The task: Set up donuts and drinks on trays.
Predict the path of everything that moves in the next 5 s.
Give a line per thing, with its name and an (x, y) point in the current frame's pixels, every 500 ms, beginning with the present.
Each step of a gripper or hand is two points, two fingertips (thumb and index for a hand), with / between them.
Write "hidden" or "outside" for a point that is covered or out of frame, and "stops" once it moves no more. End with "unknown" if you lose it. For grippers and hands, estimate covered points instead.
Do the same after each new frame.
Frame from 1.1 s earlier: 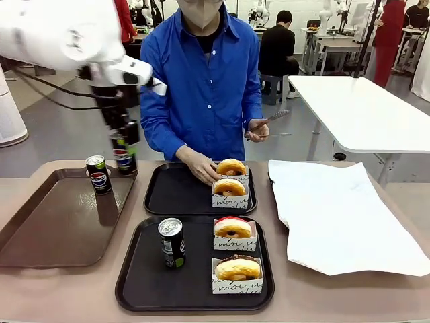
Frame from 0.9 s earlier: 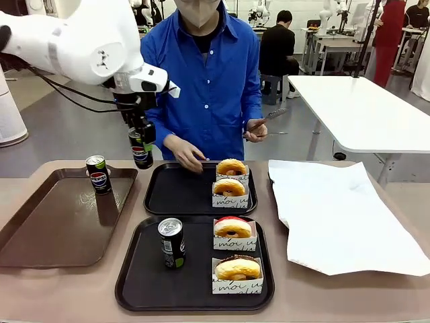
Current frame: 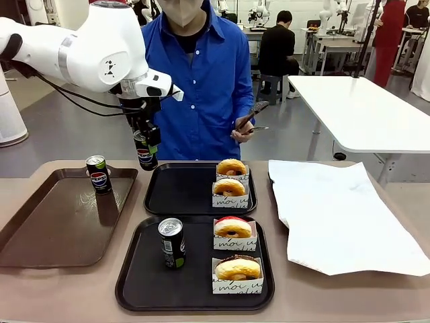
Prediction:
black Pepsi can: (146, 151) (160, 165) (173, 171) (175, 177) stops
metal serving tongs: (251, 120) (253, 120) (258, 121) (261, 122) (262, 123) (263, 124) (264, 124) (264, 124) (263, 124) stops
human hand on the right: (248, 119)/(244, 134) (250, 119)/(246, 134) (255, 120)/(251, 136) (258, 121)/(254, 137) stops
robot's left gripper: (154, 152)/(144, 142) (169, 174)/(161, 165) (180, 168)/(171, 162) (183, 179)/(172, 168) (184, 170)/(172, 157) (174, 157)/(158, 141) (157, 171)/(141, 154) (161, 166)/(144, 150) (152, 169)/(134, 155) (83, 194)/(63, 178) (94, 192)/(74, 176)

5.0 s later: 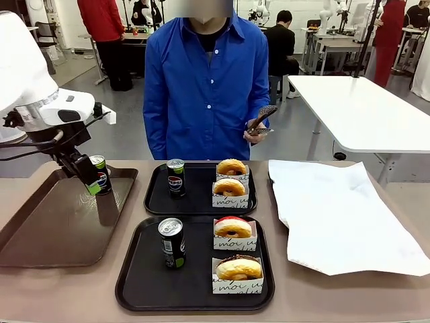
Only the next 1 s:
robot's left gripper: (94, 192)/(74, 176) (54, 175)/(41, 184) (15, 160)/(15, 180)

